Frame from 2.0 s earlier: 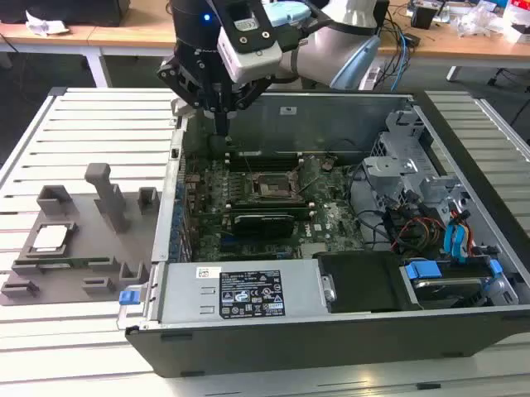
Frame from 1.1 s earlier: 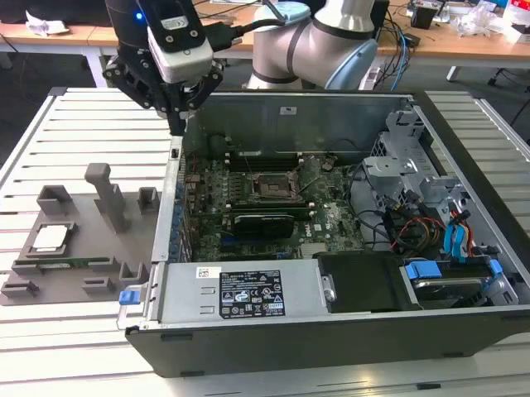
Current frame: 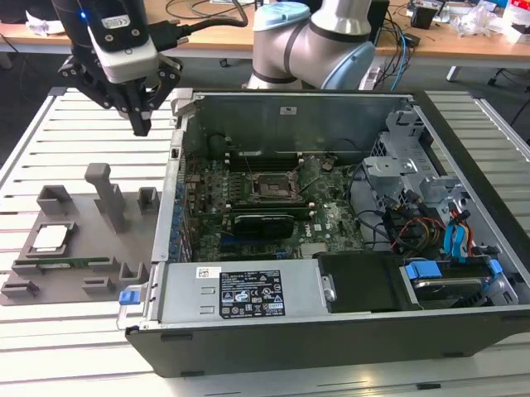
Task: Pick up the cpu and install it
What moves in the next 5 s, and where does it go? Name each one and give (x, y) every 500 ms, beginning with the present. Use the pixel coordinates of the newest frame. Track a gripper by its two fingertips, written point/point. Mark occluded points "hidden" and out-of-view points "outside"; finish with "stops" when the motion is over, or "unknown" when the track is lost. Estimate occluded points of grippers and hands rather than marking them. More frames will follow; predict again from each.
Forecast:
gripper: (150, 157)/(150, 157) (139, 157)/(139, 157) (127, 158)/(126, 158) (112, 158)/(112, 158) (96, 159)/(96, 159) (83, 160)/(83, 160) (75, 160)/(74, 160) (63, 160)/(62, 160) (53, 161)/(52, 161) (44, 161)/(44, 161) (36, 161)/(36, 161)

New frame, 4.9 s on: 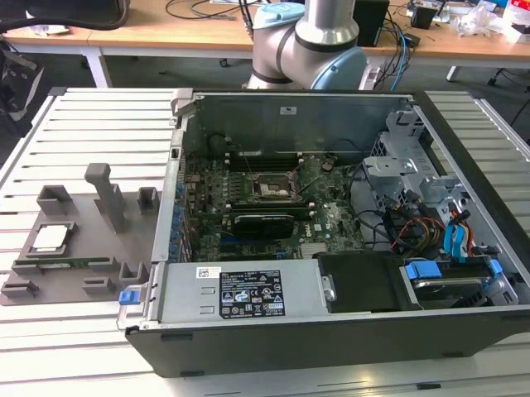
gripper: (37, 161)/(37, 161) (30, 162)/(29, 162) (17, 162)/(17, 162) (5, 162)/(4, 162) outside outside outside outside outside (7, 162)/outside (10, 163)/outside

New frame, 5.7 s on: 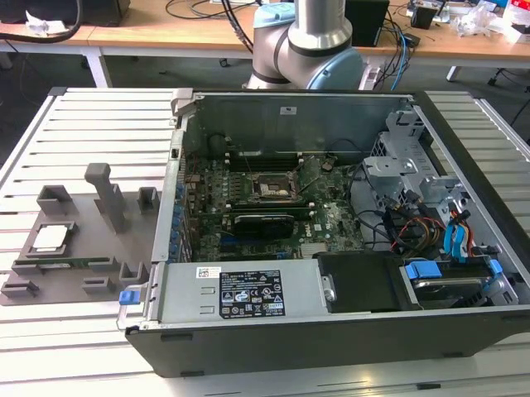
gripper: (14, 168)/outside (15, 170)/outside (17, 172)/outside (19, 174)/outside (20, 176)/outside (22, 178)/outside (24, 181)/outside (27, 184)/outside (29, 187)/outside (30, 189)/outside (32, 190)/outside

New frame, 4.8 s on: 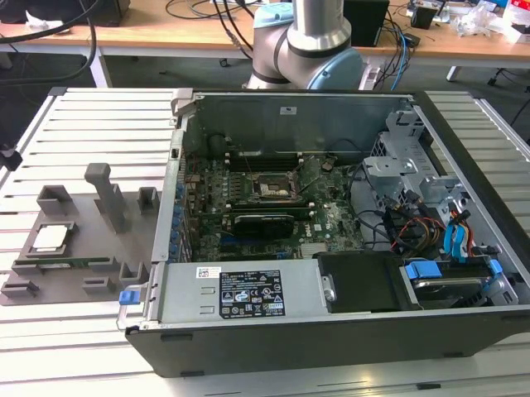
gripper: (31, 190)/outside (33, 192)/outside (35, 194)/outside (36, 196)/outside (39, 199)/(1, 199) (41, 202)/(3, 202) (43, 204)/(5, 204) (44, 205)/(7, 205) (46, 208)/(9, 207) (47, 209)/(11, 209) (49, 212)/(13, 211)

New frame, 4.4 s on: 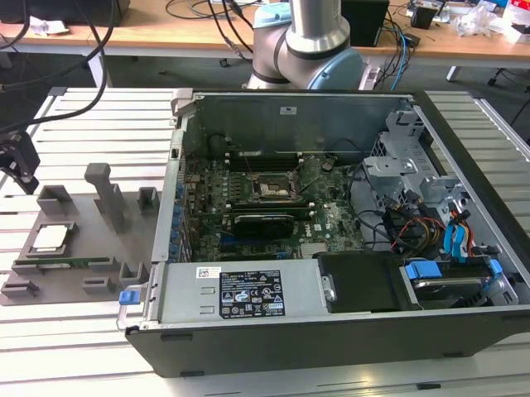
gripper: (47, 209)/(10, 209) (49, 211)/(12, 211) (50, 213)/(14, 212) (50, 213)/(14, 213) (51, 215)/(16, 214) (53, 217)/(18, 216) (55, 220)/(20, 221) (59, 222)/(23, 224) (62, 223)/(26, 225) (65, 224)/(30, 226) (67, 225)/(31, 227)

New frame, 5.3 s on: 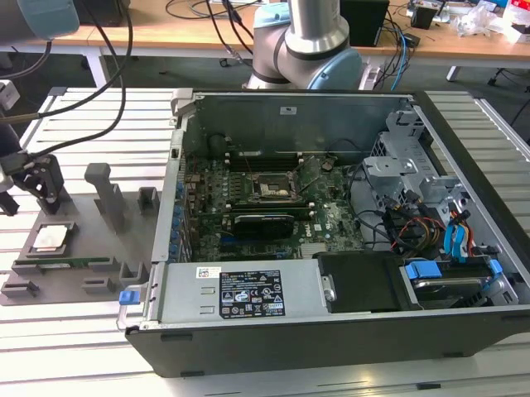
gripper: (67, 226)/(32, 228) (70, 229)/(35, 231) (72, 232)/(38, 234) (73, 233)/(39, 235) (74, 234)/(40, 236) (75, 235)/(41, 237) (76, 236)/(42, 238) (77, 237)/(43, 239) (77, 238)/(44, 240) stops

